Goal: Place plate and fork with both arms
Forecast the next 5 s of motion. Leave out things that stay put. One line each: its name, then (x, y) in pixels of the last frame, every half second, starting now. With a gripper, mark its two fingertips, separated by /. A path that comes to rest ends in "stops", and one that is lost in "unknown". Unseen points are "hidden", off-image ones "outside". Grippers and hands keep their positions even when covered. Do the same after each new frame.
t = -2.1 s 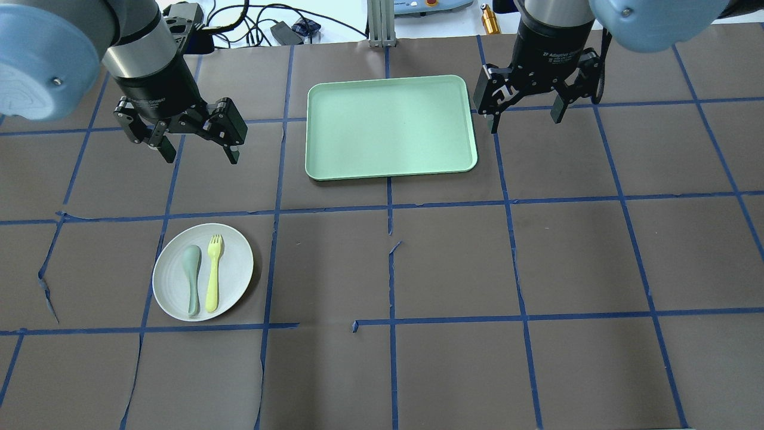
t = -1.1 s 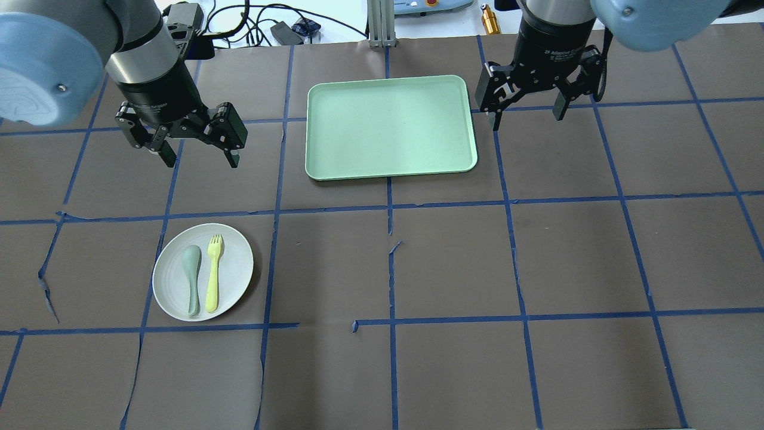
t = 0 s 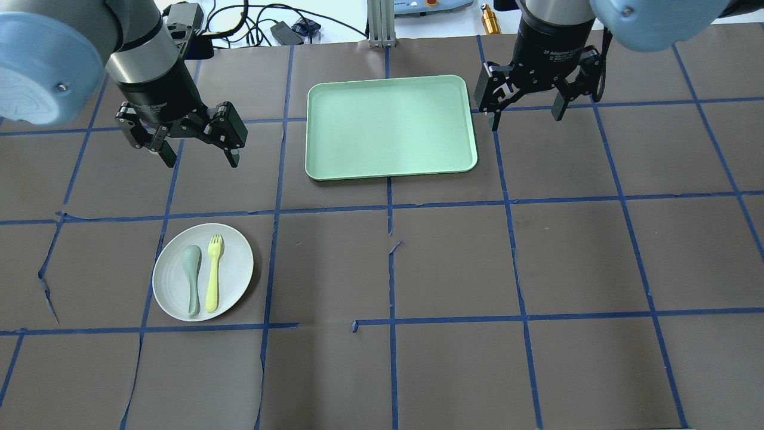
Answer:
robot's left gripper: (177, 164)/(235, 163) (177, 168)/(235, 167) (175, 176)/(232, 174) (174, 175)/(230, 173) (173, 174)/(230, 172) (138, 180)/(194, 175) (120, 228)/(165, 217) (141, 274)/(175, 265) (149, 287)/(178, 280) (151, 290)/(169, 286) (153, 276)/(154, 276)

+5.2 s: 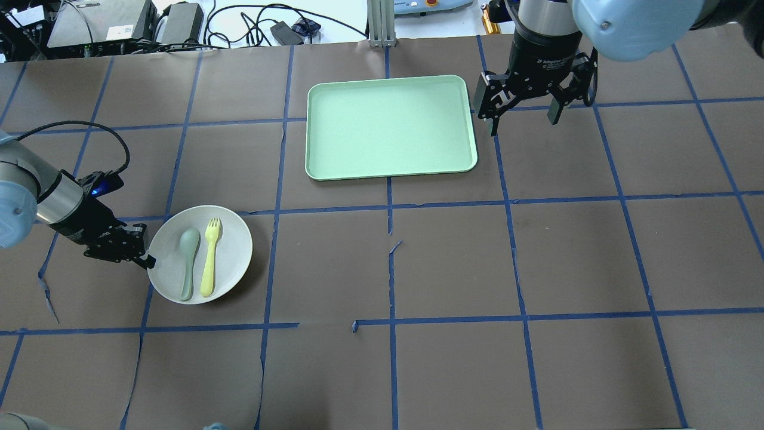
white round plate: (199, 254) (216, 199) (292, 142) (354, 115) (387, 114) (395, 118) stops
yellow plastic fork: (210, 257) (227, 202) (299, 146) (358, 119) (391, 118) (398, 123) stops
pale green spoon: (189, 262) (206, 209) (280, 150) (341, 123) (375, 122) (383, 125) stops
robot's left gripper: (153, 267)/(154, 266) (166, 220)/(167, 219) (247, 152)/(248, 152) (313, 121)/(314, 120) (344, 125)/(346, 125) (354, 125)/(360, 123) (297, 123)/(332, 112) (215, 140)/(254, 133) (200, 157)/(239, 152) stops
robot's right gripper: (495, 131)/(550, 120) (495, 131)/(550, 120) (495, 130)/(551, 120) (496, 130)/(551, 120) (497, 130)/(552, 120) (493, 124)/(547, 114) (468, 99)/(515, 92) (433, 103)/(456, 102) (405, 116)/(426, 116) (401, 124)/(421, 123) (400, 130)/(417, 130)

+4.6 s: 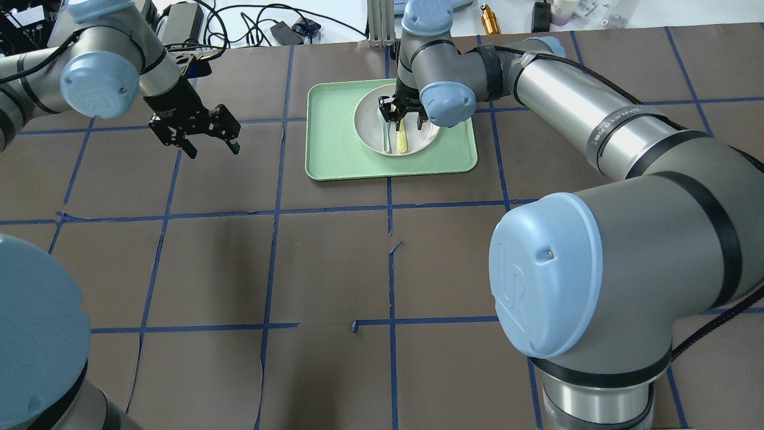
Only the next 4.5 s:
yellow plastic fork: (401, 124) (403, 124) (405, 116) (409, 102) (435, 109) (451, 115) (451, 119) stops
robot's left gripper: (197, 157)/(237, 152) (194, 157)/(233, 152) (183, 157)/(223, 152) (180, 154)/(220, 149) (181, 154)/(221, 149) (182, 159)/(223, 154) (177, 151)/(219, 146) (145, 142)/(194, 140) (148, 154)/(204, 147) (158, 161)/(217, 155)
robot's right gripper: (401, 125)/(420, 124) (400, 131)/(416, 131) (403, 130)/(412, 130) (408, 109)/(418, 109) (447, 105)/(456, 104) (450, 125)/(459, 124) (447, 116)/(475, 114) (472, 110)/(521, 105) (489, 128)/(547, 122) (486, 141)/(546, 136)

